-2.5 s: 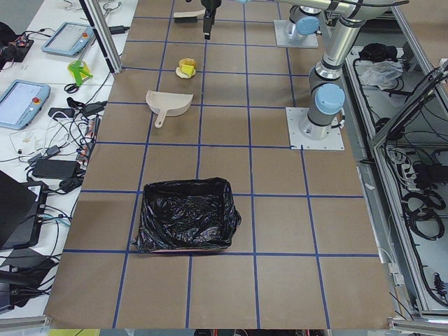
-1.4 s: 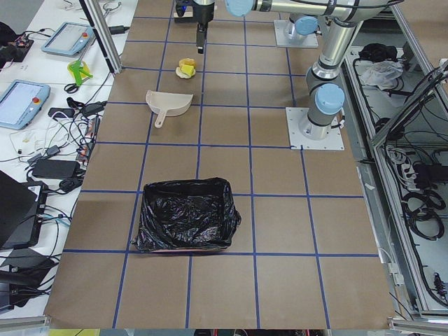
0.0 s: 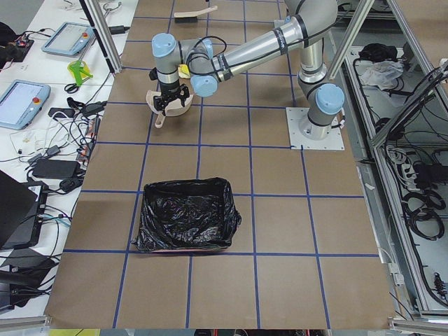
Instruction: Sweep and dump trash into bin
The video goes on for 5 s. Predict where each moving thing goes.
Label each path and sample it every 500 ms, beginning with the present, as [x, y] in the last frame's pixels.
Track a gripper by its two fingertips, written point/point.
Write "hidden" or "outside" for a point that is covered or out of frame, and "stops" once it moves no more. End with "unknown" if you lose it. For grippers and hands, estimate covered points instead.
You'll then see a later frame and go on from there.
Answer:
beige dustpan: [169, 104] [169, 104] [169, 104] [169, 104] [168, 104] [167, 104] [167, 104] [167, 104] [171, 99] [174, 96] [174, 96]
beige hand brush with black bristles: [192, 15] [192, 15] [192, 15] [192, 15] [190, 15] [189, 20] [188, 27] [186, 34] [192, 46] [194, 56] [193, 63]
robot's left gripper: [162, 115]/[180, 108] [152, 118]/[172, 117] [155, 120]/[172, 120] [155, 121]/[171, 120] [157, 121]/[169, 121] [160, 122]/[167, 122] [159, 121]/[166, 121] [160, 121]/[166, 121] [163, 114]/[170, 115] stops
robot's right gripper: [206, 6]/outside [208, 14]/[204, 7] [210, 17]/[207, 10] [210, 18]/[208, 13] [208, 17]/[207, 15] [205, 17]/[205, 15] [203, 27]/[203, 25] [204, 41]/[205, 39] [210, 54]/[212, 51] [217, 63]/[218, 60] [217, 71]/[218, 69]

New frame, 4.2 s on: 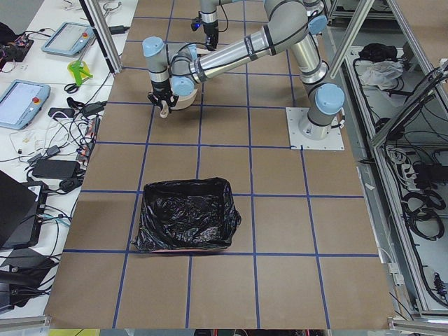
beige dustpan: [174, 96] [174, 96] [174, 96] [174, 96] [174, 96] [173, 96] [168, 98] [159, 103] [157, 114] [160, 129] [181, 174]
beige hand brush with black bristles: [195, 52] [193, 59] [192, 67] [192, 77] [191, 87] [188, 77] [187, 57] [187, 30] [188, 16] [190, 10] [191, 11]
yellow sponge piece: hidden hidden hidden hidden hidden hidden hidden [163, 102] [165, 112] [169, 128] hidden
robot's left gripper: [163, 112]/[170, 113] [163, 112]/[170, 113] [163, 112]/[170, 113] [163, 112]/[170, 113] [163, 112]/[169, 113] [162, 112]/[169, 113] [161, 116]/[168, 116] [158, 124]/[165, 123] [154, 133]/[162, 132] [164, 161]/[173, 159] [187, 209]/[197, 207]
robot's right gripper: [214, 59]/[215, 56] [219, 67]/[220, 64] [213, 76]/[215, 74] [209, 85]/[211, 83] [208, 94]/[210, 91] [207, 87]/[208, 85] [206, 67]/[208, 64] [206, 37]/[207, 34] [207, 16]/[208, 14] stops

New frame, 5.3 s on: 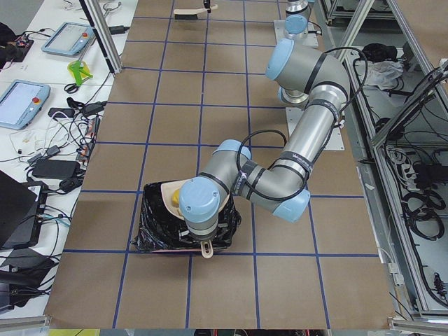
beige dustpan: [195, 204] [206, 219] [204, 223] [200, 222] [193, 207] [185, 193] [176, 171] [166, 144] [155, 116] [154, 103] [160, 103]
orange-yellow potato: [181, 197] hidden hidden hidden hidden [169, 204] stops
yellow sponge piece: hidden [214, 222] [202, 214] [193, 208] [195, 206] [198, 204] stops
pale curved food slice: hidden hidden hidden [188, 202] [198, 207] [209, 212] [214, 214] stops
robot's left gripper: [198, 238]/[209, 236] [204, 256]/[215, 254] [192, 263]/[203, 262] [178, 252]/[190, 251] [177, 249]/[188, 249] [168, 235]/[179, 236] [148, 185]/[158, 185] [134, 137]/[143, 137] [142, 122]/[150, 121] [152, 115]/[159, 115] [157, 117]/[164, 117]
robot's right gripper: [209, 16]/[209, 14] [209, 17]/[210, 15] [210, 18]/[210, 15] [209, 18]/[209, 15] [207, 16]/[208, 7] outside outside [206, 1]/outside outside outside outside

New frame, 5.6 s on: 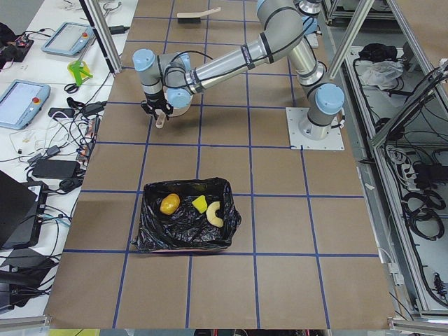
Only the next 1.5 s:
robot's left gripper: [159, 120]/[166, 120] [151, 111]/[167, 111] [157, 83]/[174, 78] [178, 57]/[192, 48]

